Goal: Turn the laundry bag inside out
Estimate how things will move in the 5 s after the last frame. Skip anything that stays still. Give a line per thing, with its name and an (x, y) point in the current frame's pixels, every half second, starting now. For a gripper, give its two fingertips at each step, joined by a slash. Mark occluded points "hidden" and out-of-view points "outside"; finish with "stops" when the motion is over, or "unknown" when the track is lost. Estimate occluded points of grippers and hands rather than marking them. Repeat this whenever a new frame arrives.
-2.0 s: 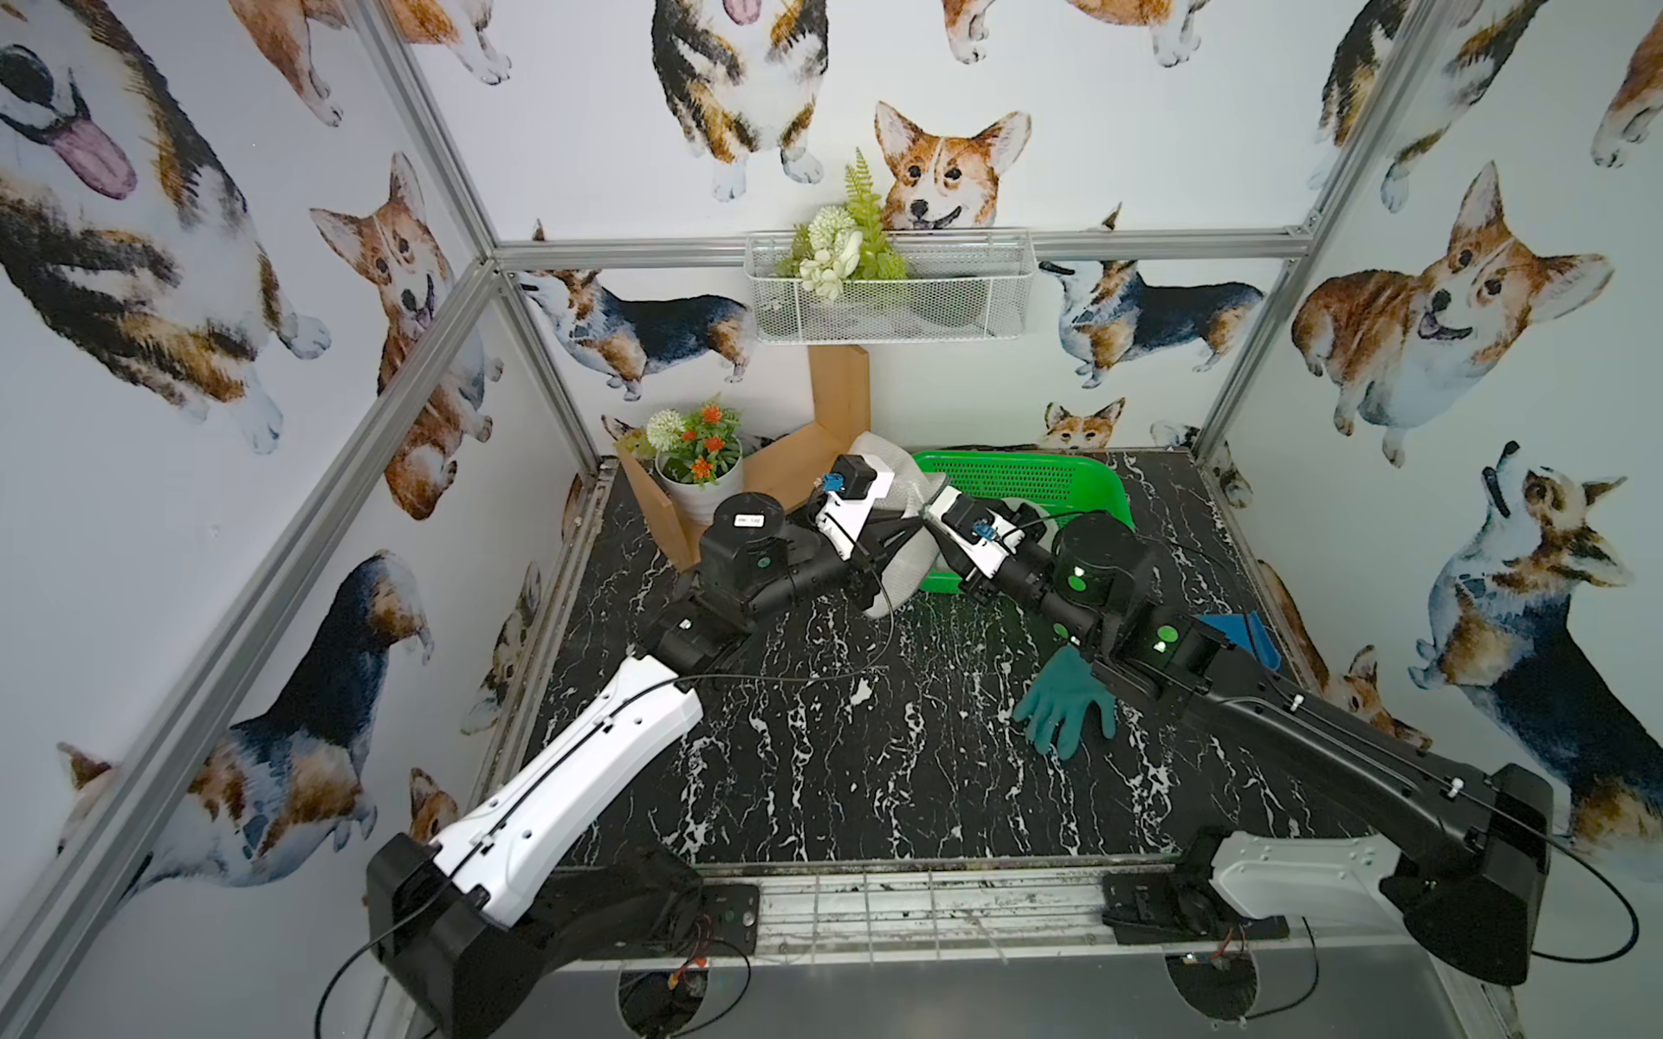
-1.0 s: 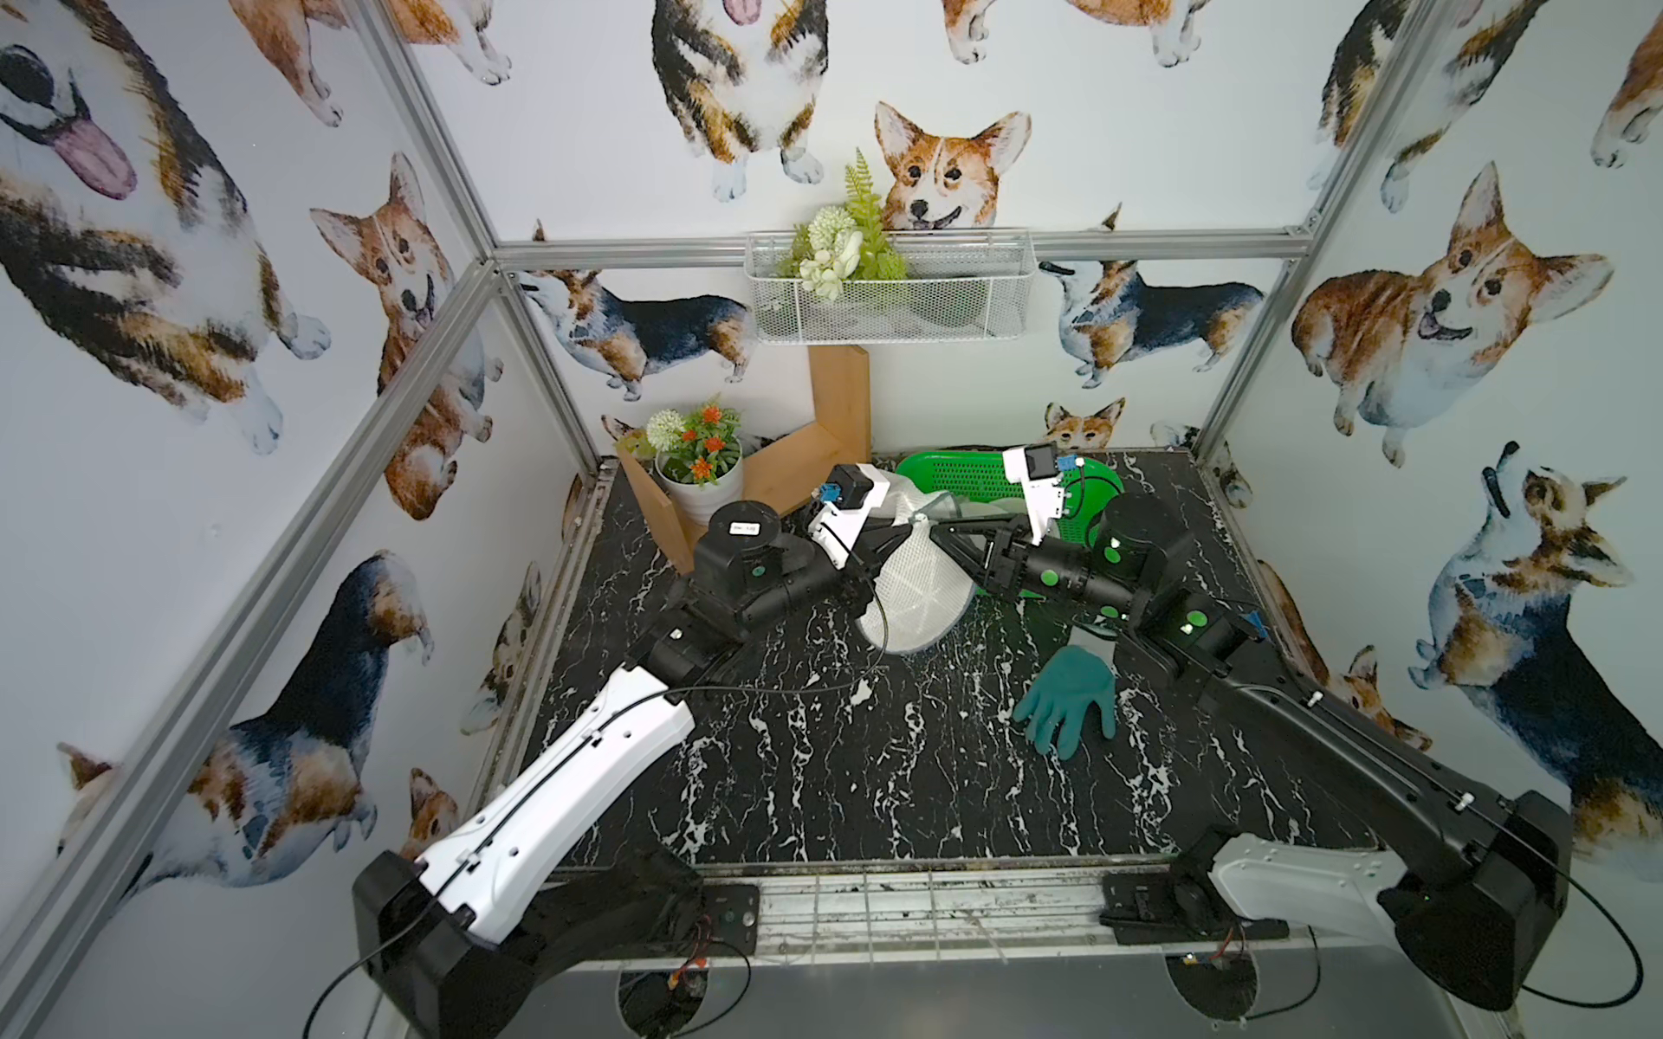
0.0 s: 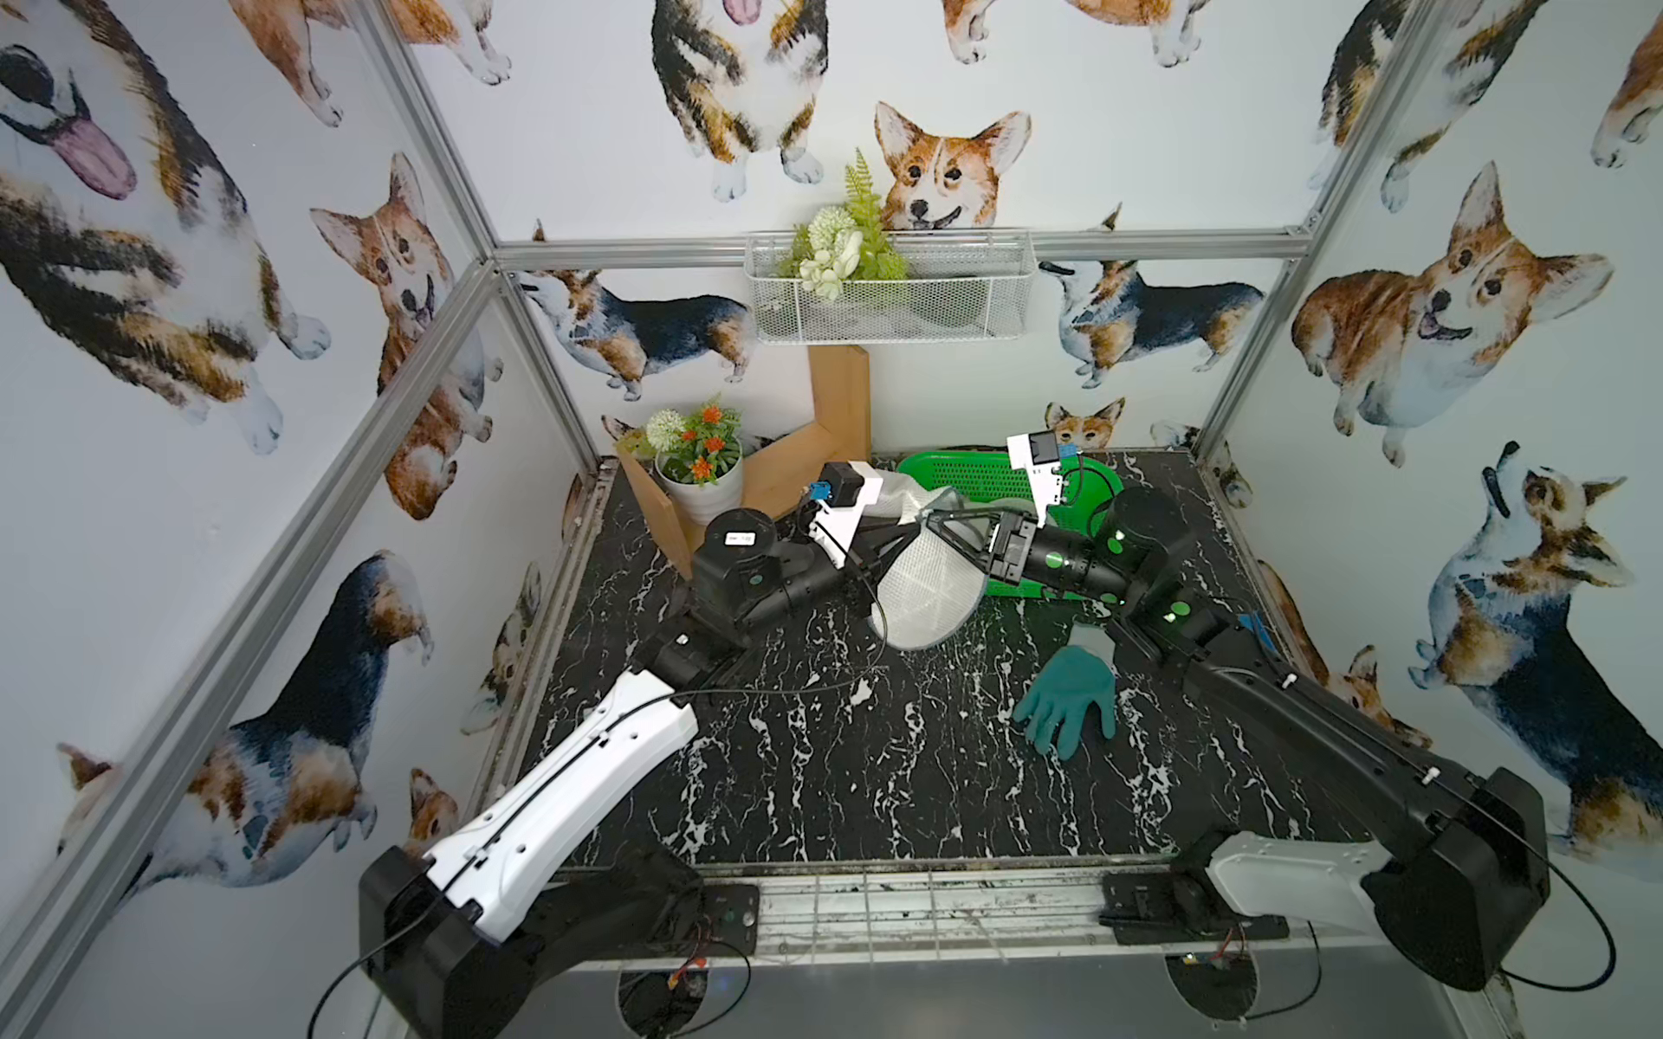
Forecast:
white mesh laundry bag with grey rim: (922, 561) (921, 560) (921, 556) (957, 543) (969, 544) (943, 563) (944, 568) (946, 549) (966, 524) (950, 514) (922, 508)
robot's left gripper: (915, 524)/(918, 527) (917, 523)/(920, 525) (912, 519)/(915, 521) (895, 519)/(904, 527) (849, 517)/(904, 555) (923, 509)/(945, 534) (935, 526)/(936, 527) (909, 525)/(911, 527) (892, 501)/(930, 532) (922, 516)/(941, 537) (932, 524)/(934, 526)
robot's right gripper: (929, 520)/(932, 519) (925, 520)/(929, 519) (944, 511)/(944, 511) (986, 506)/(987, 506) (980, 503)/(980, 503) (948, 520)/(948, 520) (947, 517)/(947, 517) (1000, 497)/(1001, 497) (976, 492)/(976, 492) (944, 511)/(945, 511) (943, 513)/(944, 513)

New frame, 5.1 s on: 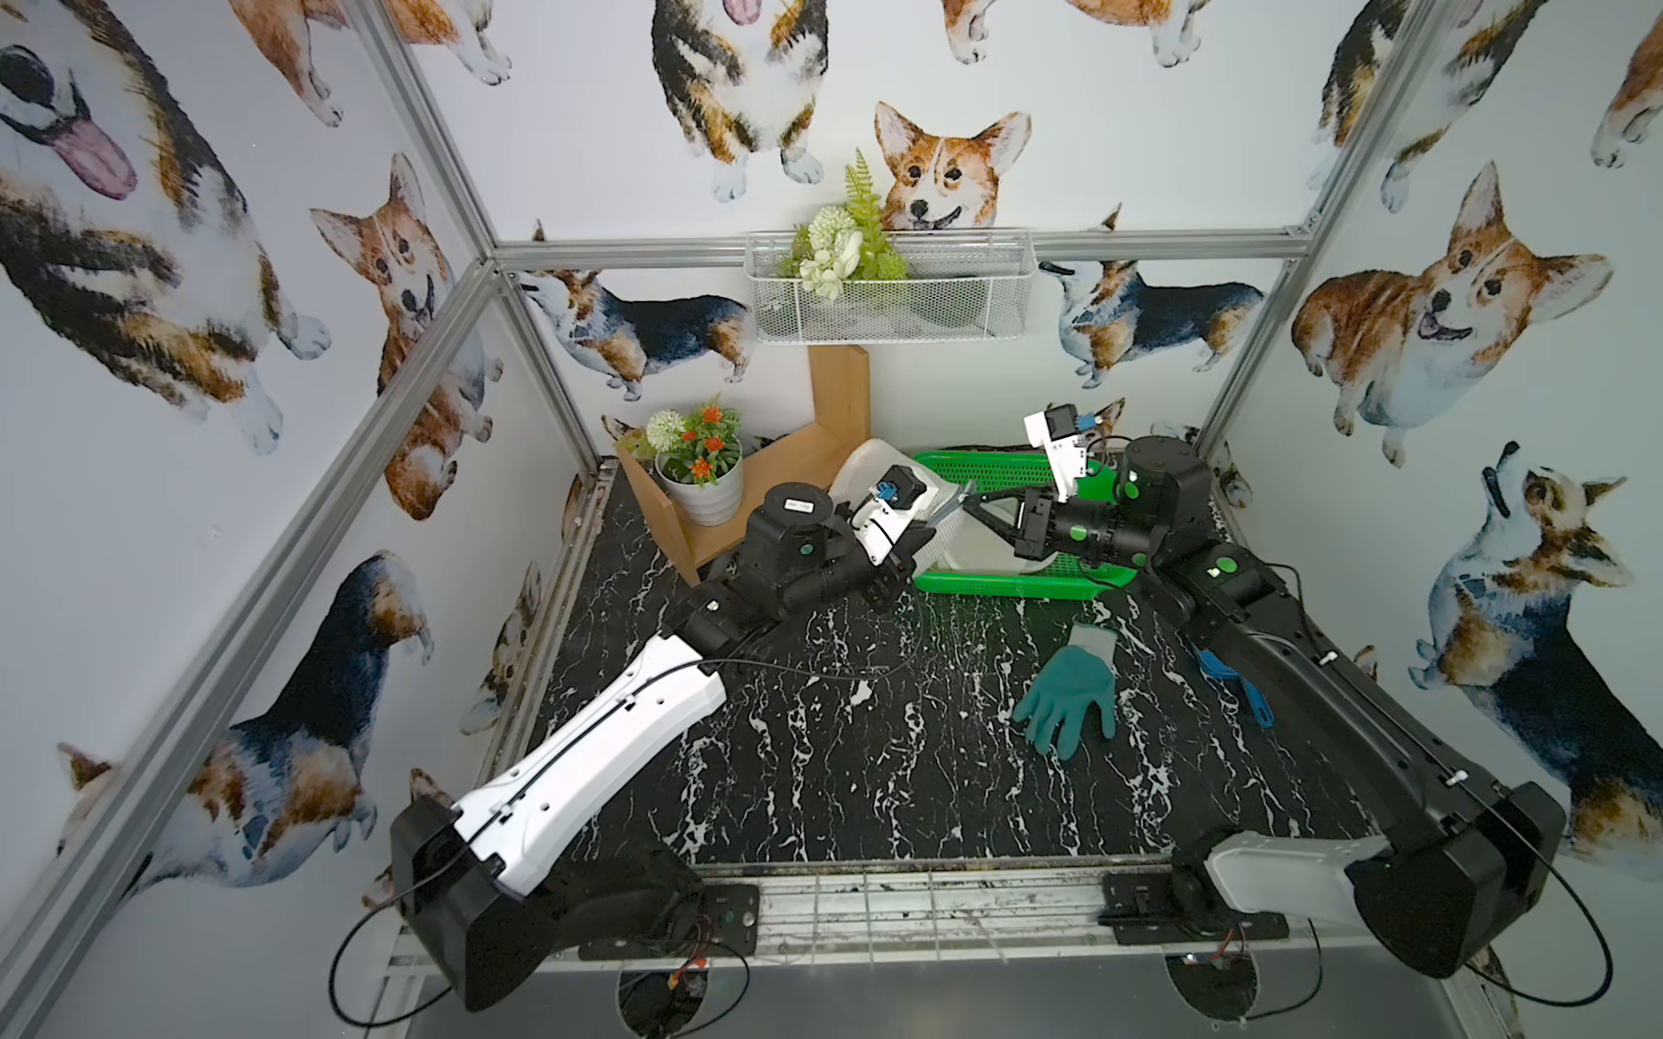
white mesh laundry bag with grey rim: (915, 507) (925, 527) (946, 556) (929, 527) (920, 505) (961, 533) (930, 531) (927, 513) (921, 530) (914, 546) (907, 561)
robot's left gripper: (930, 528)/(932, 530) (916, 523)/(935, 543) (928, 509)/(958, 540) (944, 525)/(945, 526) (939, 528)/(941, 530) (927, 502)/(960, 537) (947, 510)/(963, 529) (952, 523)/(954, 526) (952, 533)/(954, 536) (938, 541)/(940, 543) (899, 547)/(901, 549)
robot's right gripper: (966, 503)/(967, 503) (1000, 497)/(1001, 497) (968, 510)/(968, 510) (959, 514)/(959, 513) (1005, 496)/(1005, 496) (1000, 498)/(1000, 498) (974, 508)/(974, 508) (985, 500)/(985, 500) (996, 499)/(997, 499) (989, 503)/(1005, 501) (994, 580)/(1006, 583)

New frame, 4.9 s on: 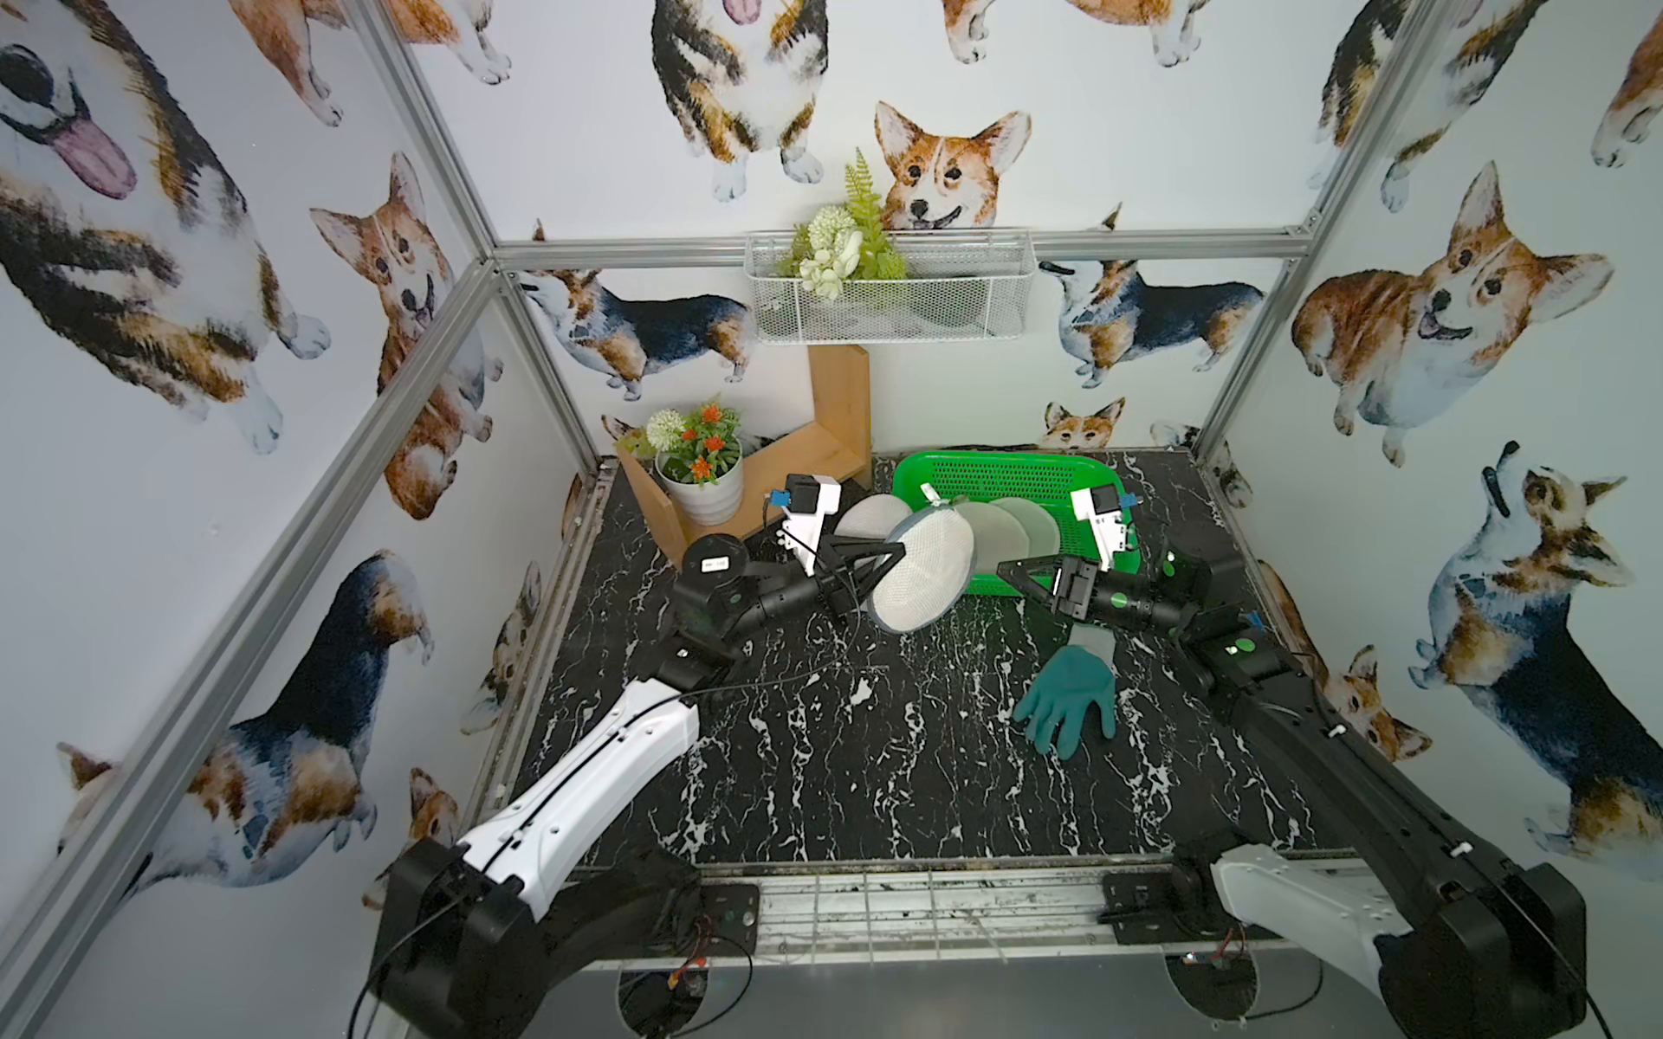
white mesh laundry bag with grey rim: (909, 558) (901, 567) (871, 591) (824, 638) (818, 663) stops
cream mesh laundry bag: (990, 538) (990, 538) (990, 538) (990, 538) (988, 538) (982, 538) (987, 538) (987, 538) (1001, 525) (1014, 506) (1020, 489)
robot's left gripper: (901, 547)/(903, 548) (895, 548)/(896, 549) (836, 566)/(838, 567) (768, 620)/(771, 619) (753, 645)/(790, 642) (733, 594)/(782, 589) (797, 521)/(840, 521) (819, 507)/(861, 507) (823, 503)/(865, 504) (894, 486)/(934, 512) (1007, 467)/(1038, 525)
robot's right gripper: (1001, 567)/(1016, 569) (953, 579)/(957, 579) (900, 604)/(902, 604) (835, 623)/(836, 623) (842, 619)/(867, 617) (956, 531)/(988, 530) (1009, 513)/(1043, 516) (1008, 528)/(1037, 532) (1017, 523)/(1019, 523) (1064, 421)/(1066, 421) (1126, 373)/(1128, 374)

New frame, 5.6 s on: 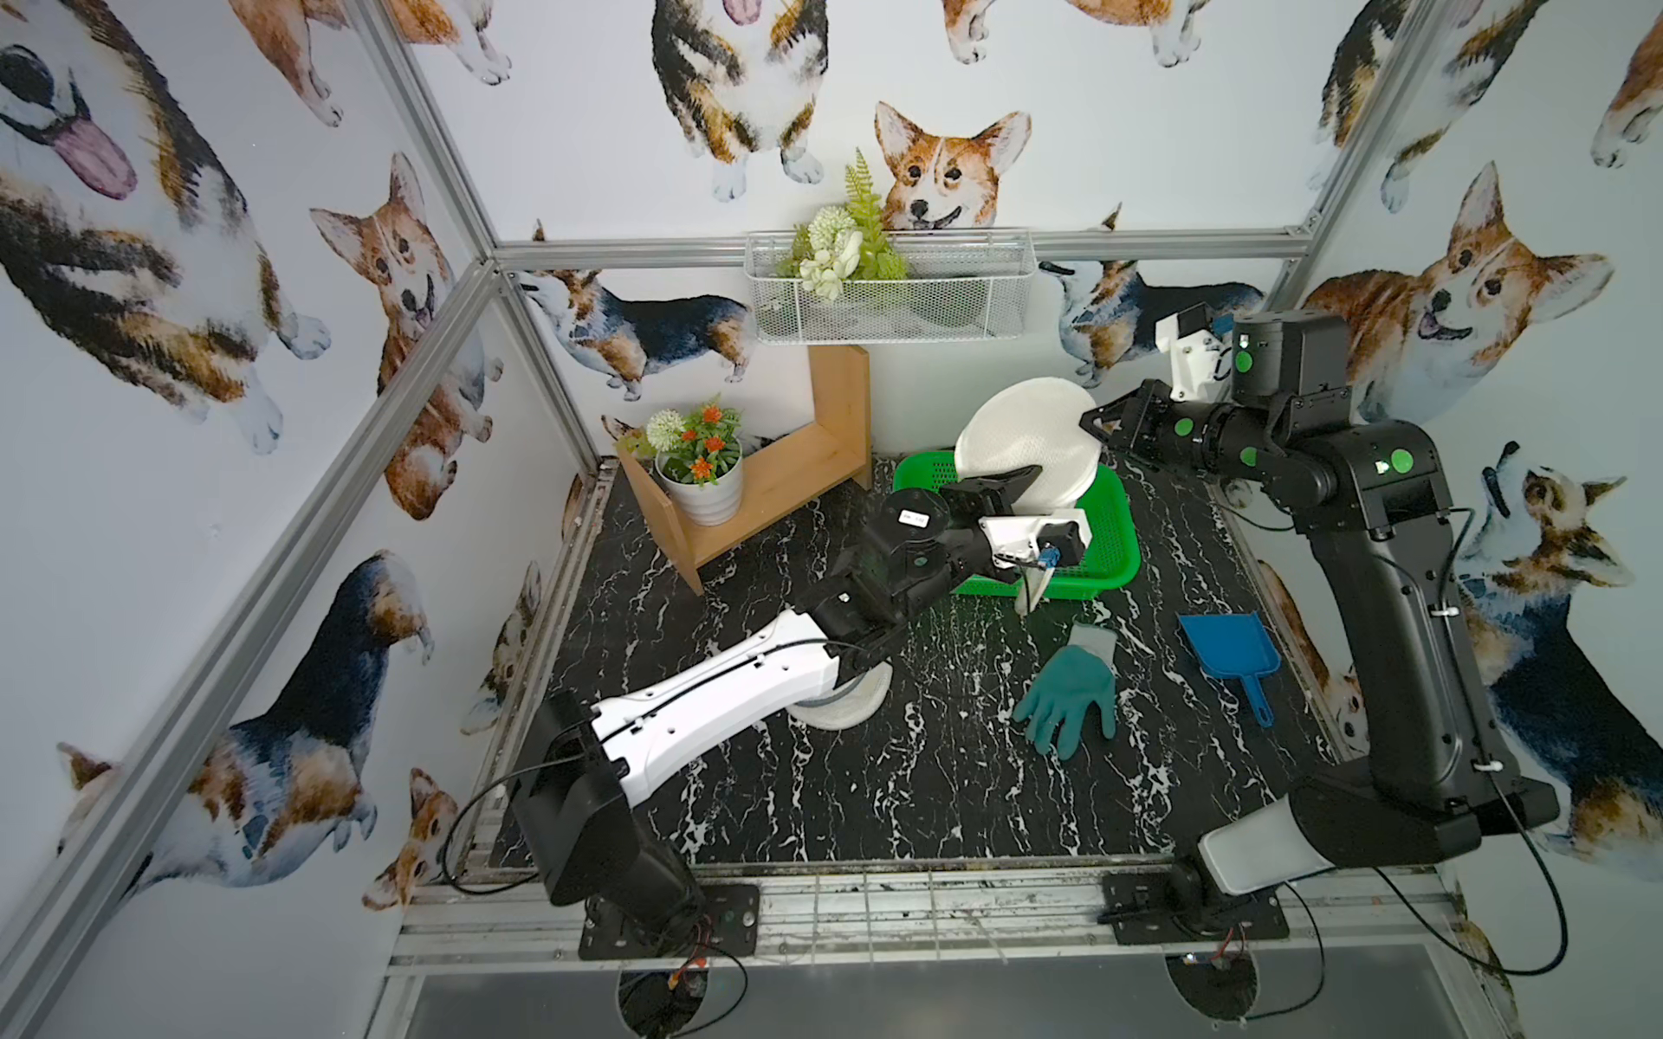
cream mesh laundry bag: (1026, 468) (1008, 503) (990, 538) (968, 531) (962, 536) (989, 553) (1011, 583) (999, 622) (978, 612) (970, 596) (968, 597)
robot's left gripper: (1038, 468)/(1050, 502) (1035, 486)/(1036, 489) (992, 460)/(994, 462) (974, 473)/(976, 474) (967, 476)/(969, 477) (969, 490)/(971, 492) (965, 538)/(966, 540) (949, 565)/(949, 568) (913, 484)/(935, 555) (905, 510)/(941, 577) (917, 508)/(931, 537)
robot's right gripper: (1083, 421)/(1085, 422) (1072, 423)/(1075, 425) (1086, 461)/(1138, 459) (994, 590)/(1032, 544) (963, 555)/(1010, 518) (1004, 508)/(1058, 481) (990, 525)/(1022, 487) (976, 560)/(981, 549) (984, 572)/(985, 569) (995, 554)/(997, 553) (992, 556)/(994, 554)

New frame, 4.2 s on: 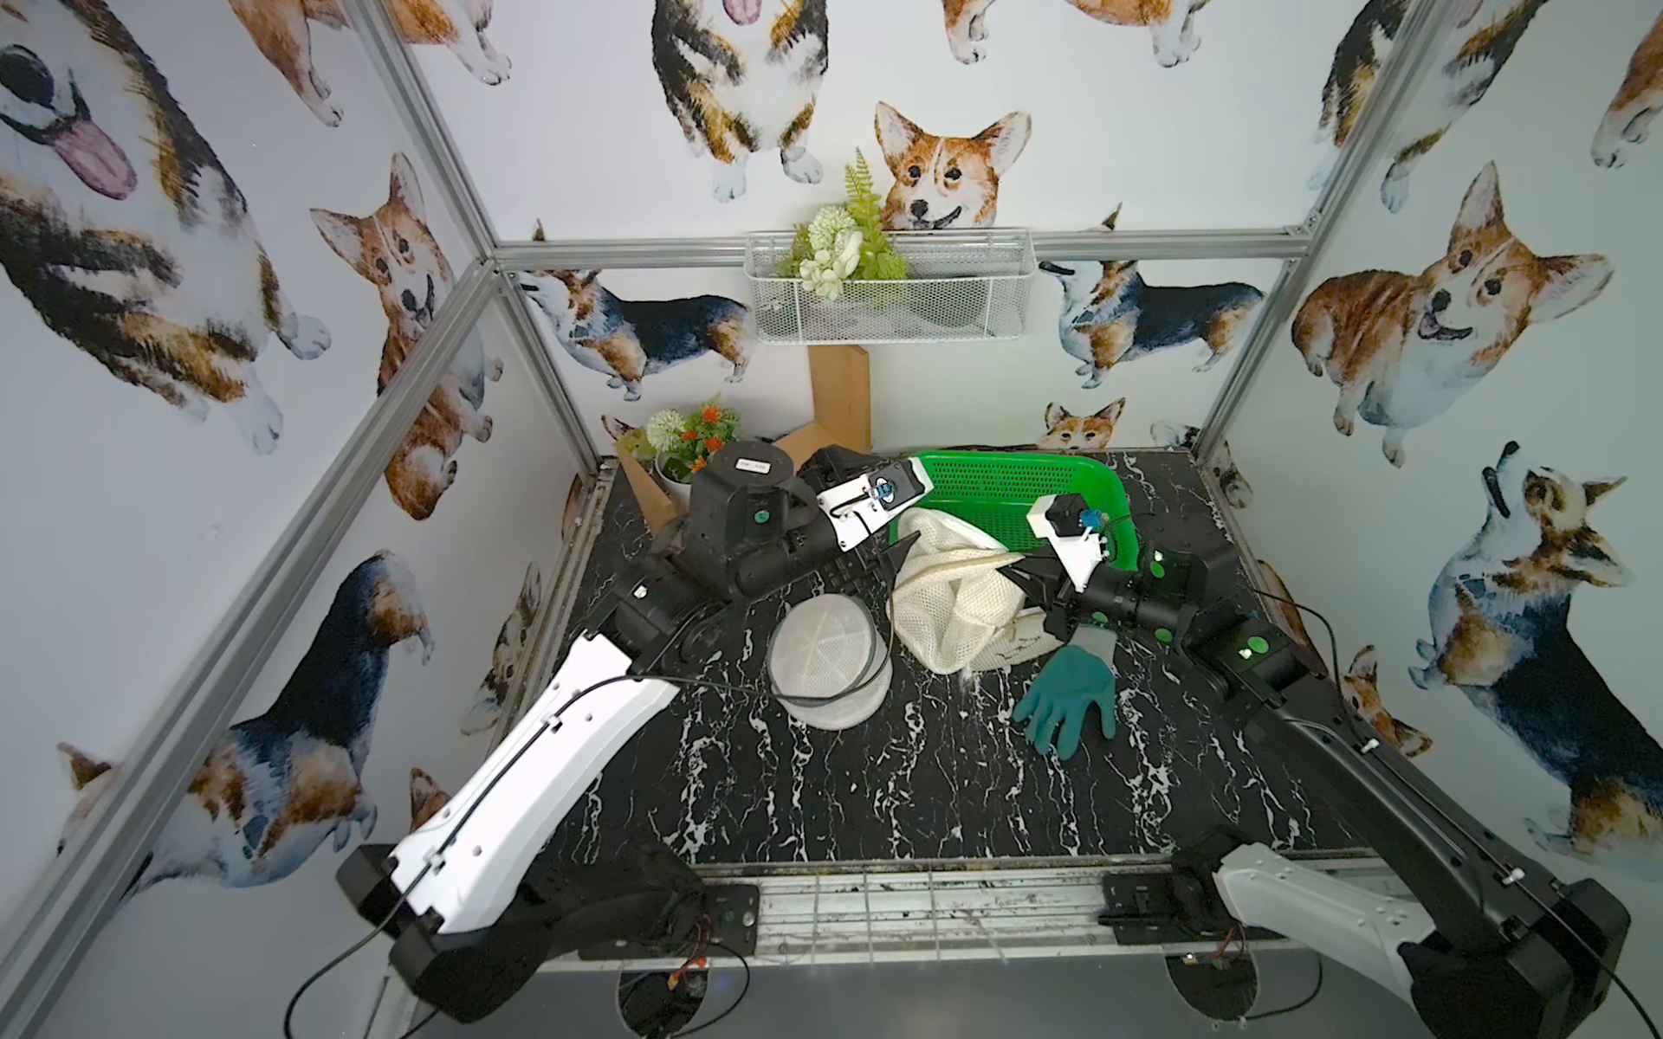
cream mesh laundry bag: (967, 597) (972, 595) (965, 599) (964, 583) (980, 603) (977, 587) (982, 561) (1000, 535) (1019, 509) (997, 576) (978, 614)
robot's left gripper: (879, 463)/(917, 531) (914, 506)/(947, 568) (924, 507)/(931, 522) (942, 476)/(943, 478) (907, 475)/(935, 504) (884, 519)/(914, 541) (904, 528)/(936, 550) (888, 510)/(928, 530) (922, 548)/(971, 585) (858, 487)/(895, 521) (907, 520)/(922, 562)
robot's right gripper: (995, 563)/(997, 560) (993, 555)/(994, 554) (995, 551)/(997, 549) (982, 580)/(983, 578) (1001, 580)/(1002, 577) (1013, 553)/(1014, 550) (1024, 508)/(1025, 507) (1051, 495)/(1052, 494) (1067, 477)/(1069, 476) (1023, 533)/(1025, 532) (1000, 573)/(1000, 570)

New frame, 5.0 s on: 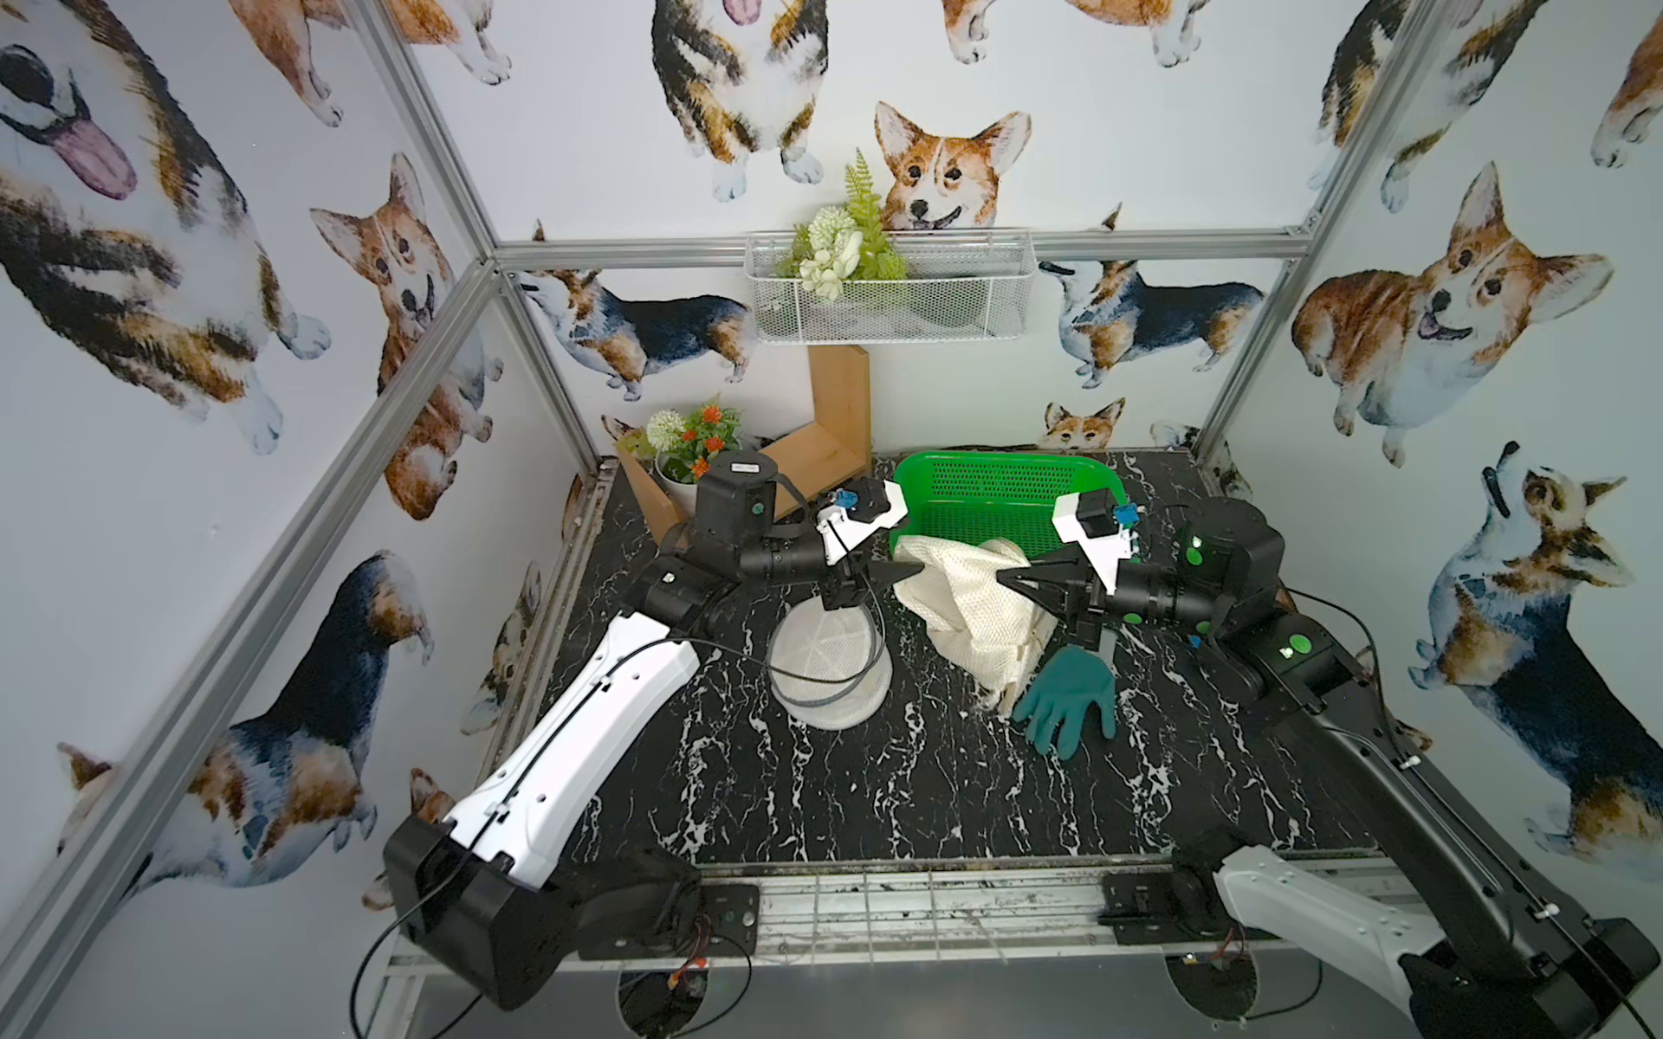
cream mesh laundry bag: (977, 616) (966, 612) (956, 598) (951, 574) (951, 569) (953, 565) (966, 554) (967, 563) (982, 563) (991, 515) (974, 496)
robot's left gripper: (908, 523)/(922, 564) (909, 554)/(914, 577) (914, 560)/(914, 561) (910, 547)/(910, 550) (909, 543)/(910, 546) (910, 542)/(910, 545) (909, 545)/(910, 547) (924, 561)/(925, 564) (935, 531)/(936, 533) (928, 489)/(929, 491) (935, 481)/(936, 482)
robot's right gripper: (999, 574)/(1000, 571) (991, 569)/(991, 566) (982, 555)/(986, 541) (1026, 547)/(1045, 529) (1010, 544)/(1022, 536) (1007, 538)/(1008, 538) (1054, 496)/(1054, 495) (1058, 492)/(1059, 493) (1027, 553)/(1028, 553) (1078, 475)/(1109, 476) (1067, 526)/(1096, 510)

